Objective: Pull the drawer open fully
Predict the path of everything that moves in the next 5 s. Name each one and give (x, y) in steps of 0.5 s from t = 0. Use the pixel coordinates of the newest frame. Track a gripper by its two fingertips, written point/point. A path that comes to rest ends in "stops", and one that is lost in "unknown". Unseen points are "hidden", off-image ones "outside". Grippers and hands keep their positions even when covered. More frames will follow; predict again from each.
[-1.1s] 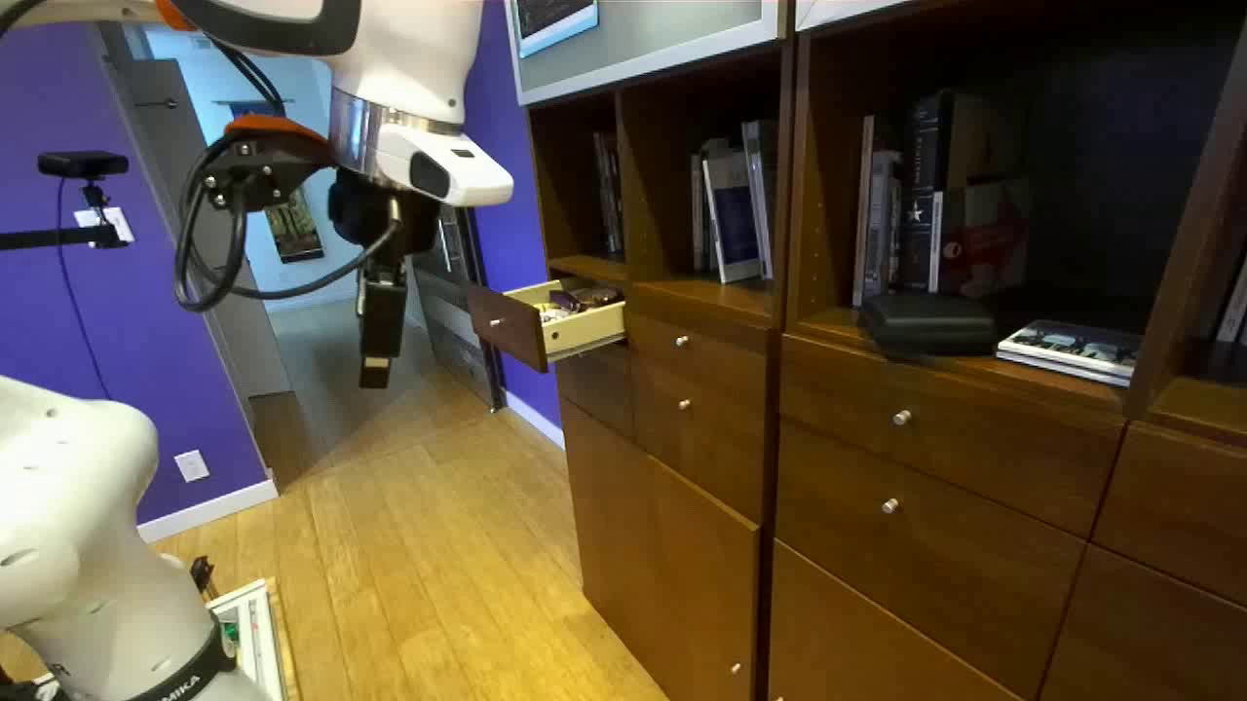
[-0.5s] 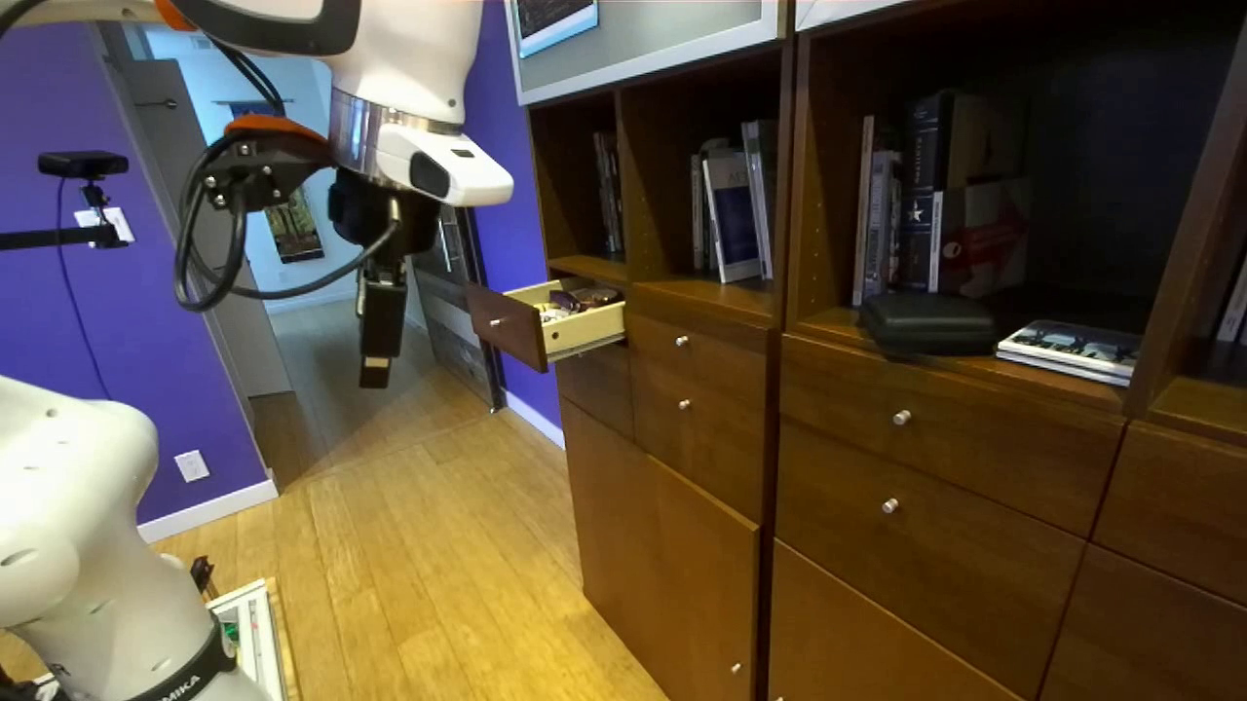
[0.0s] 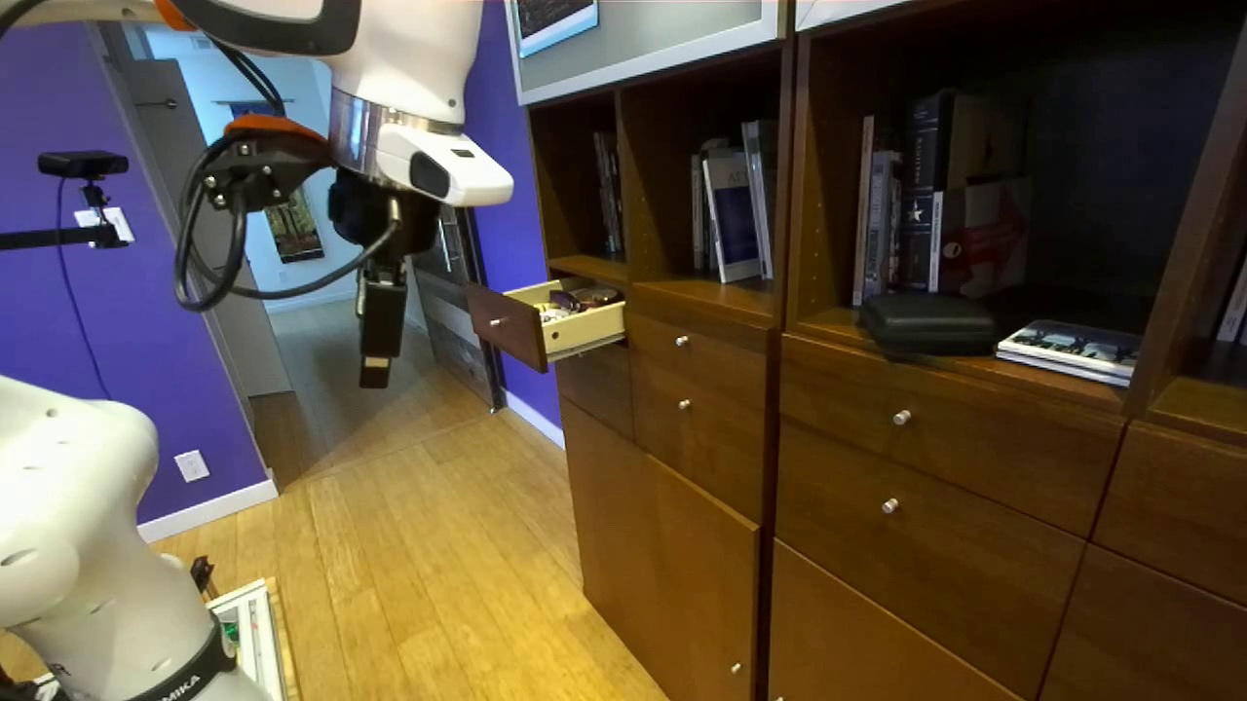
gripper: (372, 386)/(374, 337) (372, 386)/(374, 337) (372, 386)/(374, 337) (388, 353)/(379, 316) (405, 256)/(368, 251) (419, 219)/(369, 225) (435, 207)/(384, 218) (437, 208)/(385, 219) (464, 240)/(415, 244) (496, 265)/(456, 262) (501, 269)/(464, 265)

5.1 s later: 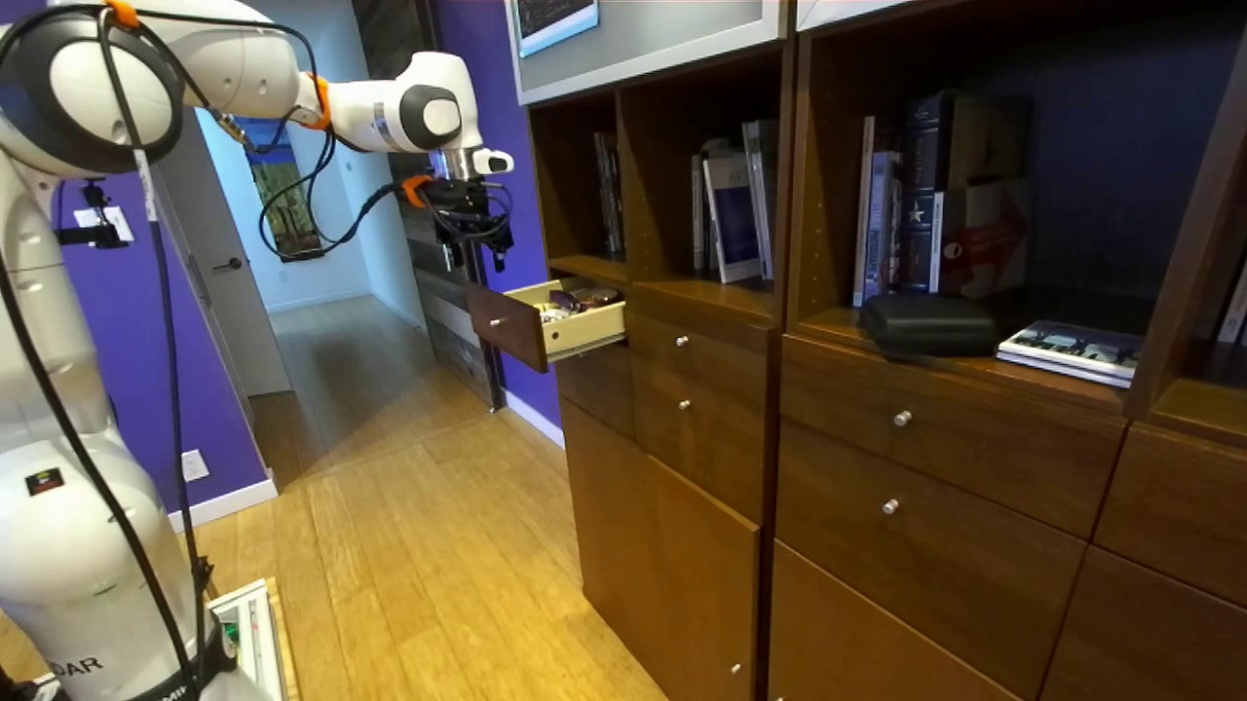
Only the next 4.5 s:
gripper: (502, 270)/(464, 265) (513, 281)/(485, 273) (524, 285)/(506, 278) (530, 294)/(515, 284) (526, 305)/(510, 295) (510, 305)/(495, 295) (508, 300)/(494, 289) (524, 263)/(501, 256) (498, 217)/(465, 216) (467, 178)/(425, 182)

